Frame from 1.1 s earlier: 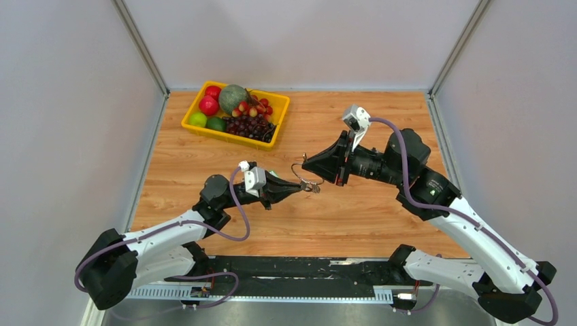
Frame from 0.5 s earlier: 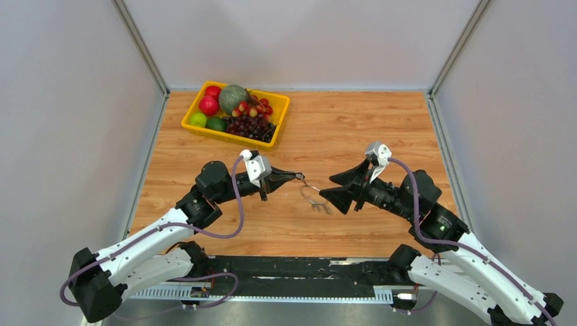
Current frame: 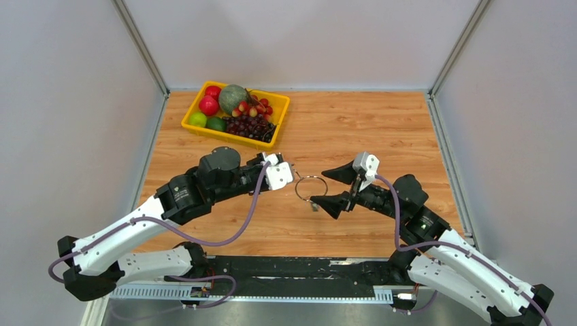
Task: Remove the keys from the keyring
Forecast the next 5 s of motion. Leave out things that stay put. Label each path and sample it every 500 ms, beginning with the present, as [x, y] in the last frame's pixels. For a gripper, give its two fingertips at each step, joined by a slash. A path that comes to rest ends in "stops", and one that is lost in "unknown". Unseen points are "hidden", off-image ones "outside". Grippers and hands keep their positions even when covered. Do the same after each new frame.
large metal keyring with clips: [311, 190] hidden [299, 179] [287, 185] [282, 187] [281, 186] [282, 185] [283, 186] [283, 185] [287, 186] [290, 190]
key with black tag: [293, 171] [272, 160] [275, 159] [277, 159] [278, 159] [277, 159] [277, 159] [277, 159] [277, 159] [278, 162] [286, 170]
robot's left gripper: [286, 166]/[286, 166] [273, 163]/[273, 163] [274, 162]/[274, 162] [277, 164]/[277, 164] [277, 164]/[277, 164] [277, 163]/[277, 163] [276, 162]/[276, 162] [276, 162]/[276, 162] [276, 162]/[276, 162] [276, 165]/[276, 165] [284, 171]/[284, 171]
robot's right gripper: [311, 197]/[321, 174] [297, 188]/[306, 163] [283, 183]/[286, 162] [274, 179]/[274, 174] [275, 182]/[274, 174] [275, 183]/[275, 175] [278, 182]/[278, 175] [278, 181]/[278, 176] [278, 180]/[278, 177] [285, 184]/[285, 182] [288, 187]/[288, 185]

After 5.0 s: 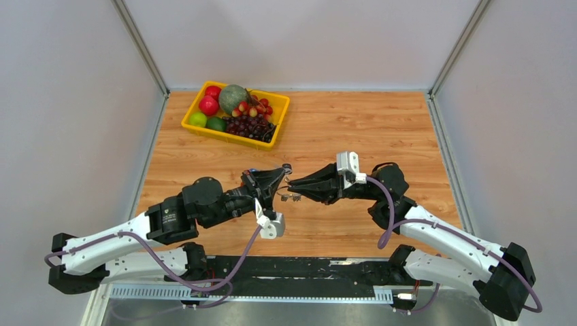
large metal keyring with clips: [289, 190] [292, 195] [296, 195] [296, 192] [300, 187] [317, 176] [338, 179] [331, 192] [315, 171] [314, 156] [314, 156]
key with black tag: [286, 169] [290, 177] [290, 181] [287, 180] [283, 178] hidden [266, 169] [268, 178] stops
robot's left gripper: [284, 171]/[284, 171] [288, 177]/[288, 177] [289, 182]/[289, 182] [291, 182]/[291, 182] [288, 180]/[288, 180] [281, 172]/[281, 172] [261, 172]/[261, 172] [253, 175]/[265, 175] [240, 164]/[261, 165] [232, 170]/[254, 171] [190, 144]/[218, 139]
robot's right gripper: [288, 187]/[288, 185] [287, 190]/[287, 188] [289, 189]/[289, 187] [289, 184]/[290, 183] [287, 176]/[288, 175] [315, 158]/[315, 157] [344, 167]/[345, 167] [326, 180]/[327, 179] [312, 157]/[313, 157] [324, 125]/[344, 131] [376, 116]/[404, 118]

